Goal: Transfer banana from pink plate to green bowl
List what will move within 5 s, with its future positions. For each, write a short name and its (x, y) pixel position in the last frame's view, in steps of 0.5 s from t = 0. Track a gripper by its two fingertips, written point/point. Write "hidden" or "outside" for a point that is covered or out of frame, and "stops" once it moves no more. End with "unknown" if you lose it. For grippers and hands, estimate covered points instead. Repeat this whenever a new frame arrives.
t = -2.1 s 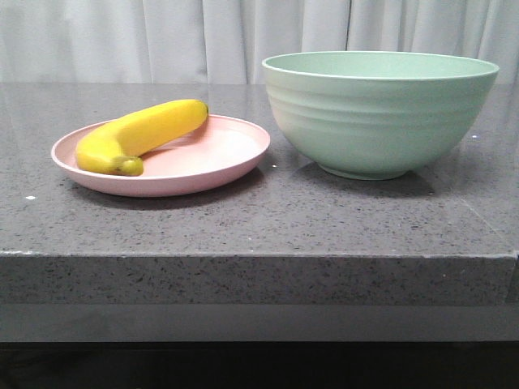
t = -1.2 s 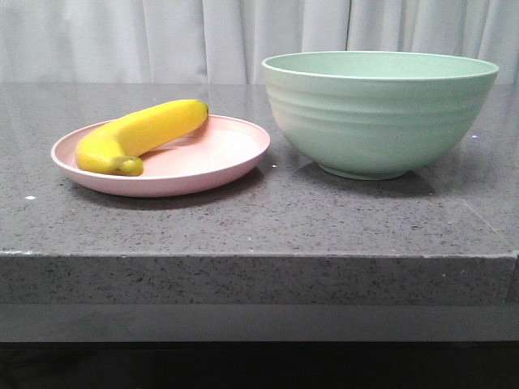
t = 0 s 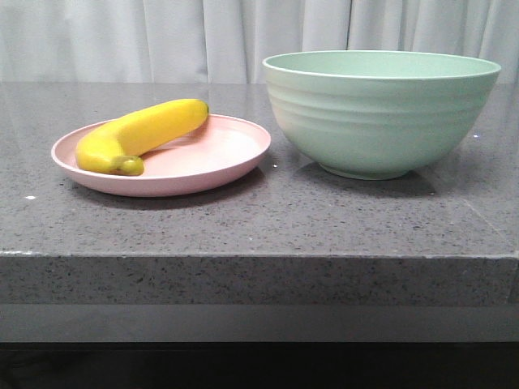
yellow banana: (141, 134) (141, 134) (141, 134) (141, 134) (141, 134) (141, 134) (147, 129) (150, 91) (165, 41) (201, 3) (201, 2)
left gripper: outside outside outside (21, 49)/(68, 62) (74, 121)/(149, 136) (90, 146)/(163, 162) (97, 138)/(160, 154) (98, 99)/(160, 114) (96, 68)/(160, 83) outside outside

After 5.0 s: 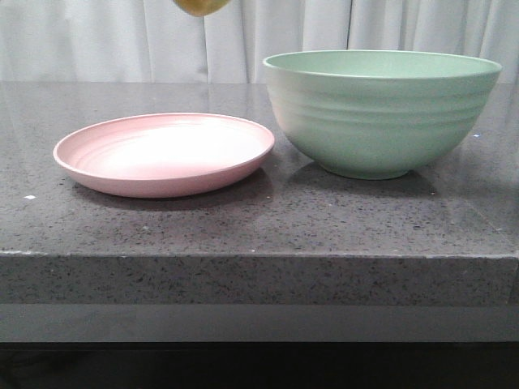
yellow banana: (201, 2) (202, 2) (203, 4) (254, 8) (306, 12) (351, 24) (360, 63) (357, 79) (360, 83) stops

